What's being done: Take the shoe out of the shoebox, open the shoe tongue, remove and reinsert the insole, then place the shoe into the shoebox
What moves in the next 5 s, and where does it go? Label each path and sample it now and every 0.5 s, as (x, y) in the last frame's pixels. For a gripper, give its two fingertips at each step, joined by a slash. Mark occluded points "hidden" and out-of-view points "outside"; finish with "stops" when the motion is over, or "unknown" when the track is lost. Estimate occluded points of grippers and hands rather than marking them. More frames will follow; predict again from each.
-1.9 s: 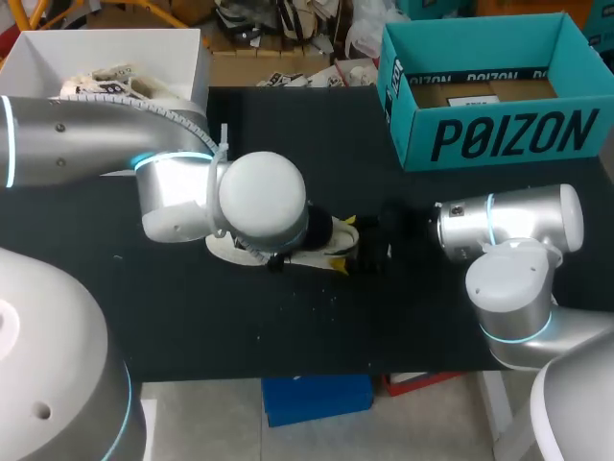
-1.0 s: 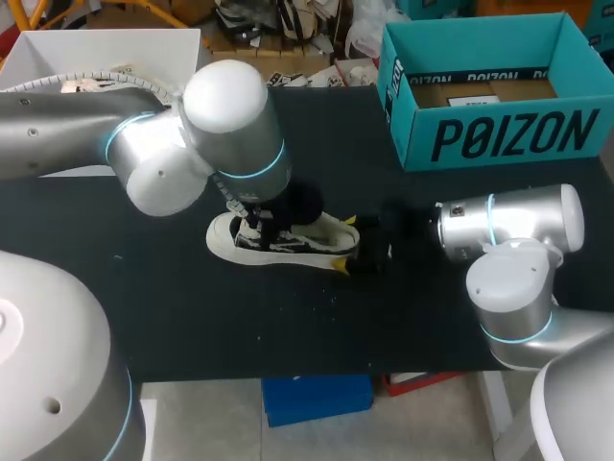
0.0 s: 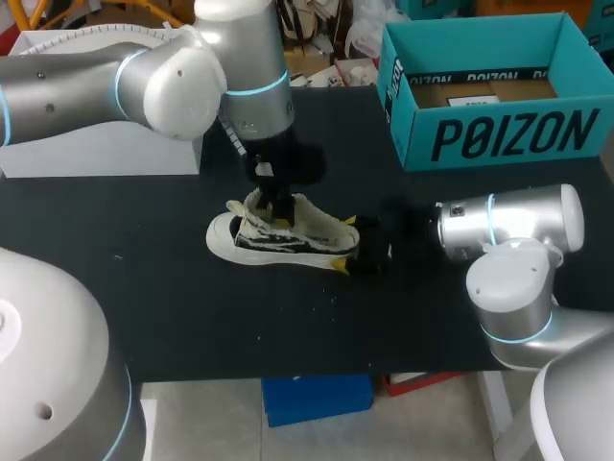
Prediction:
robot's left gripper: (291, 222)/(291, 222) (299, 219)/(299, 219) (299, 218)/(299, 218) (299, 231)/(299, 231) (303, 242)/(303, 242) (303, 249)/(303, 249) (305, 246)/(303, 252) (304, 244)/(303, 253) (303, 240)/(301, 252) (301, 233)/(299, 245) (301, 236)/(300, 242)

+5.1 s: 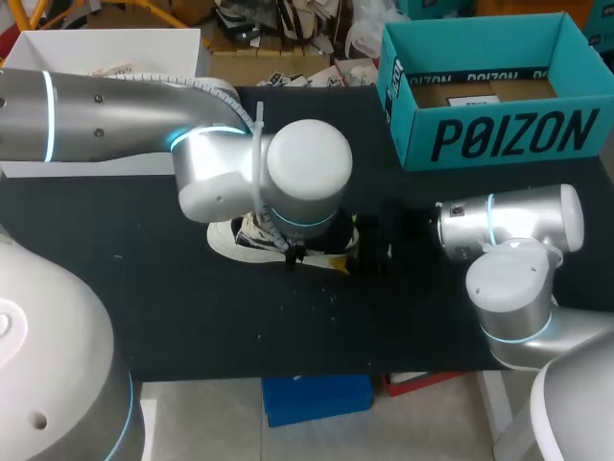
blue and white insole: hidden hidden (294, 237) (297, 236) (299, 237) (302, 237) (307, 237) (320, 224) (327, 194) (340, 184) (347, 175)
robot's left gripper: (301, 238)/(301, 241) (302, 239)/(301, 241) (300, 233)/(300, 233) (305, 233)/(305, 234) (325, 232)/(317, 253) (334, 226)/(329, 246) (342, 235)/(341, 238) (344, 226)/(343, 230) (352, 172)/(350, 176) (345, 169)/(343, 173) (347, 145)/(345, 148)

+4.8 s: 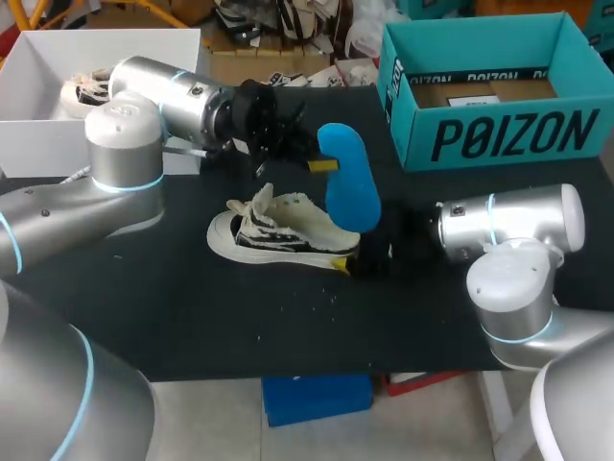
blue and white insole: (349, 179) (344, 170) (347, 166) (349, 161) (347, 155) (340, 147) (338, 142) (339, 138) stops
robot's left gripper: (345, 149)/(343, 153) (345, 139)/(343, 143) (345, 138)/(344, 142) (350, 120)/(348, 122) (345, 111)/(343, 112) (340, 90)/(339, 91) (342, 85)/(340, 87) stops
robot's right gripper: (334, 261)/(342, 231) (334, 261)/(342, 231) (334, 261)/(342, 231) (334, 261)/(342, 231) (334, 261)/(342, 231) (334, 261)/(342, 231) (334, 261)/(342, 231) (334, 261)/(342, 231) (344, 263)/(345, 223) (346, 258)/(343, 221) (342, 260)/(337, 223)

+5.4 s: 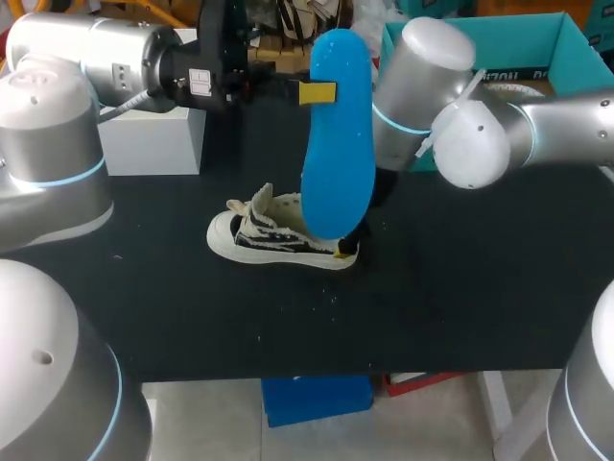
robot's right gripper: (339, 257)/(334, 221) (335, 257)/(331, 221) (323, 254)/(320, 217) (327, 254)/(325, 215) (334, 258)/(331, 218) (338, 259)/(336, 220) (340, 266)/(340, 227) (340, 258)/(342, 220) (333, 237)/(329, 199) (312, 226)/(305, 190) (306, 227)/(300, 193)

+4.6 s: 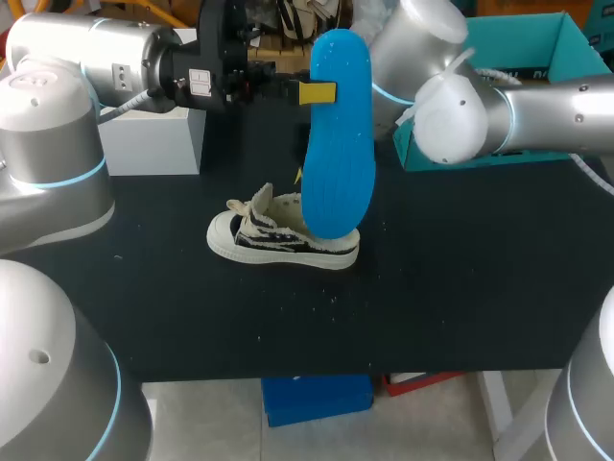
black and white canvas shoe: (283, 234) (283, 234) (283, 233) (283, 232) (284, 230) (287, 216) (293, 173) (299, 169) (303, 179) (304, 192) (310, 196)
robot's right gripper: (309, 225)/(301, 190) (305, 228)/(300, 194) (299, 235)/(297, 202) (293, 229)/(293, 218) (288, 221)/(288, 220) (290, 210)/(290, 209) (298, 162)/(298, 162) (310, 153)/(310, 153) (321, 161)/(322, 161) (323, 181)/(324, 181) (308, 184)/(326, 183)

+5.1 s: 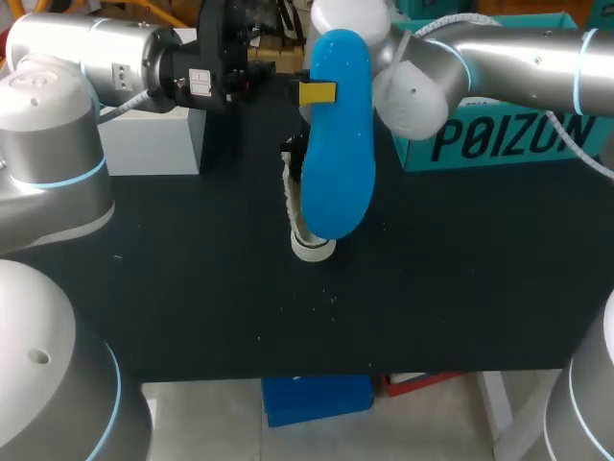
blue and white insole: (340, 135) (342, 149) (344, 163) (346, 184) (350, 233) (349, 263) (342, 274) (333, 262) (324, 248) (318, 233) (311, 218)
robot's left gripper: (339, 82)/(337, 84) (339, 82)/(337, 84) (339, 83)/(338, 84) (354, 143)/(354, 147) (367, 185)/(367, 189) (351, 260)/(350, 266) (343, 284)/(341, 288) (340, 286)/(339, 290) (332, 285)/(331, 288) (328, 273)/(327, 275) (305, 260)/(304, 261)
robot's right gripper: (303, 181)/(327, 181) (297, 166)/(340, 172) (316, 148)/(351, 169) (329, 139)/(352, 170) stops

